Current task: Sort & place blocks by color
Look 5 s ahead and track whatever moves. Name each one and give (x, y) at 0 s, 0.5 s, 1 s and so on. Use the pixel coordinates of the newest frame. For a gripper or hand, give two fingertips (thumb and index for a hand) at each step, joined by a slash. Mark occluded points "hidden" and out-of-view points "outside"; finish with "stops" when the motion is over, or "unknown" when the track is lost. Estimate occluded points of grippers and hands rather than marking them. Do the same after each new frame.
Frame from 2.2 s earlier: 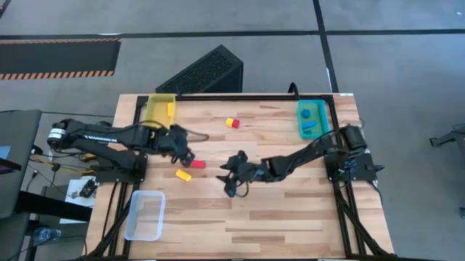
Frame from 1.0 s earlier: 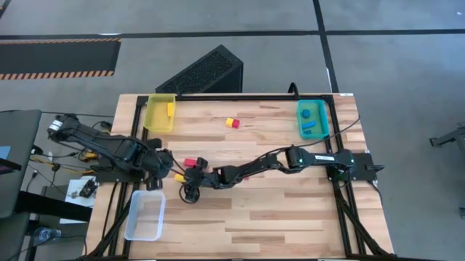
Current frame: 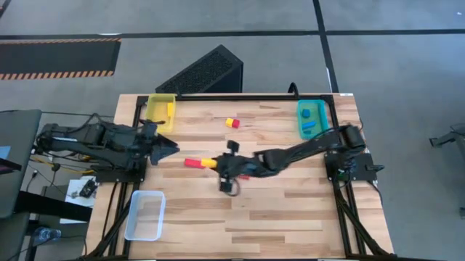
long yellow block: (210, 163) (219, 161) (219, 159) (219, 160) (219, 159) (218, 153) (205, 144) (184, 133) (164, 122) hidden hidden
robot's left gripper: (179, 146)/(180, 149) (204, 156)/(202, 158) (213, 158)/(213, 160) (219, 155)/(219, 157) (219, 156)/(219, 158) (219, 153)/(219, 154) (207, 127)/(207, 128) (165, 106)/(169, 107) (156, 111)/(164, 111) (163, 106)/(172, 109) (174, 108)/(180, 114)
robot's right gripper: (210, 168)/(211, 162) (220, 168)/(221, 161) (219, 164)/(220, 158) (219, 163)/(220, 156) (219, 161)/(220, 155) (219, 155)/(221, 148) (220, 150)/(227, 138) (225, 154)/(234, 143) (224, 142)/(234, 136) (231, 127)/(240, 123) (221, 136)/(229, 131)

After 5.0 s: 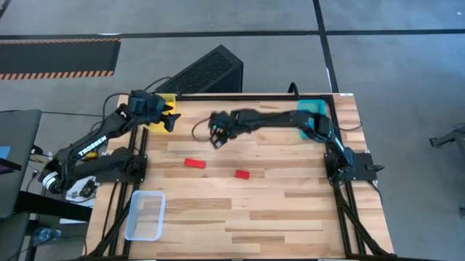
robot's left gripper: (174, 108)/(180, 114) (186, 105)/(191, 110) (187, 93)/(191, 99) (187, 102)/(191, 107) (187, 104)/(191, 109) (186, 104)/(191, 108) (183, 100)/(189, 103) (183, 104)/(186, 104) (178, 106)/(178, 106) (172, 110)/(172, 110) (174, 111)/(174, 111)
robot's right gripper: (221, 136)/(229, 131) (217, 131)/(225, 126) (223, 125)/(230, 120) (228, 127)/(234, 121) (227, 123)/(231, 116) (220, 131)/(224, 124) (207, 127)/(211, 125) (215, 140)/(215, 140) (207, 129)/(207, 129) (225, 121)/(225, 121) (229, 127)/(229, 127)

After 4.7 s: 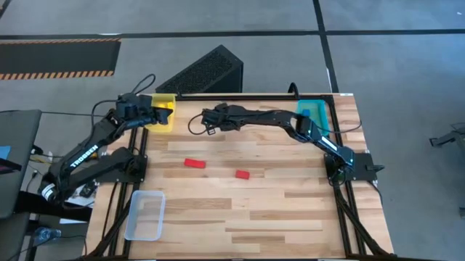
robot's left gripper: (172, 110)/(172, 110) (176, 113)/(176, 113) (180, 116)/(180, 116) (181, 117)/(181, 117) (181, 119)/(181, 119) (180, 118)/(181, 118) (178, 117)/(178, 117) (177, 116)/(177, 116) (176, 113)/(176, 113) (181, 100)/(182, 100) (182, 117)/(185, 118)
robot's right gripper: (226, 122)/(226, 122) (226, 129)/(227, 129) (231, 123)/(231, 123) (229, 122)/(230, 122) (229, 119)/(229, 119) (225, 128)/(225, 128) (222, 119)/(226, 114) (230, 124)/(234, 116) (229, 122)/(230, 118) (226, 103)/(226, 103) (228, 117)/(228, 116)

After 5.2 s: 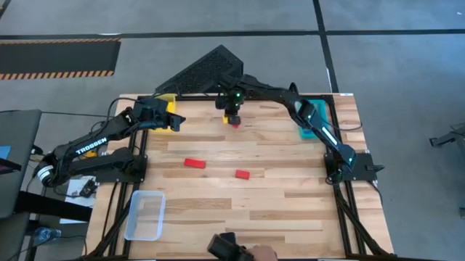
robot's left gripper: (182, 117)/(185, 118) (183, 112)/(186, 112) (189, 121)/(192, 121) (192, 129)/(195, 130) (192, 136)/(194, 137) (191, 137)/(193, 138) (188, 138)/(191, 139) (191, 129)/(194, 130) (203, 119)/(206, 120) (219, 109)/(223, 112) (226, 112)/(231, 119)
robot's right gripper: (226, 118)/(226, 118) (211, 100)/(211, 100) (213, 105)/(215, 105) (217, 116)/(228, 115) (223, 115)/(234, 114) (225, 125)/(231, 117) (230, 118)/(230, 118) (224, 117)/(223, 117) (222, 100)/(222, 100) (246, 84)/(247, 84) (264, 105)/(265, 104)

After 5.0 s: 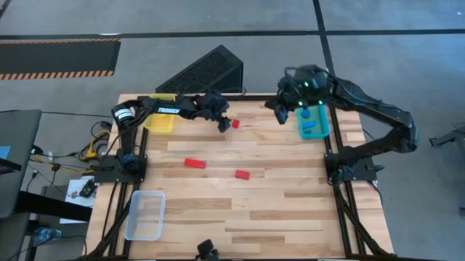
small yellow block: (226, 119) (227, 120) (228, 120) (213, 109) (182, 107) hidden hidden (166, 124) stops
human hand: outside outside outside outside outside outside outside (251, 260)/(259, 253) (251, 260)/(259, 253) (251, 260)/(258, 254) (261, 259)/(271, 254)
robot's left gripper: (226, 112)/(231, 119) (226, 117)/(229, 126) (231, 121)/(232, 124) (215, 109)/(216, 113) (181, 91)/(184, 96) (155, 99)/(161, 102) (158, 101)/(166, 106) (159, 105)/(170, 111) (181, 108)/(191, 112) (188, 110)/(198, 115) (191, 106)/(201, 110)
robot's right gripper: (264, 105)/(265, 104) (264, 118)/(266, 116) (272, 128)/(275, 126) (266, 146)/(269, 144) (245, 129)/(247, 127) (234, 126)/(236, 123) (238, 123)/(238, 118) (241, 122)/(240, 115) (241, 126)/(239, 118) (240, 129)/(237, 123) (259, 132)/(258, 129)

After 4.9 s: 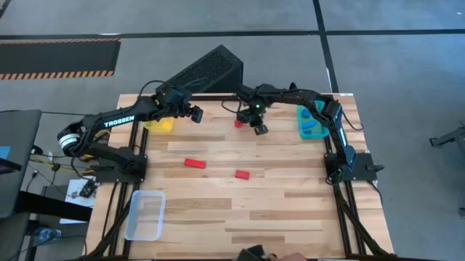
robot's left gripper: (191, 105)/(201, 110) (190, 104)/(200, 108) (189, 104)/(200, 108) (189, 103)/(199, 106) (214, 107)/(220, 114) (222, 110)/(226, 116) (235, 117)/(237, 123) (235, 125)/(236, 132) (234, 126)/(236, 133) (235, 129)/(236, 136) (232, 124)/(233, 128)
robot's right gripper: (251, 128)/(249, 125) (242, 119)/(242, 119) (235, 120)/(235, 120) (236, 121)/(236, 121) (236, 118)/(236, 118) (246, 108)/(246, 107) (246, 124)/(248, 123) (258, 122)/(260, 121) (258, 119)/(260, 119) (254, 118)/(256, 117) (251, 112)/(253, 111)

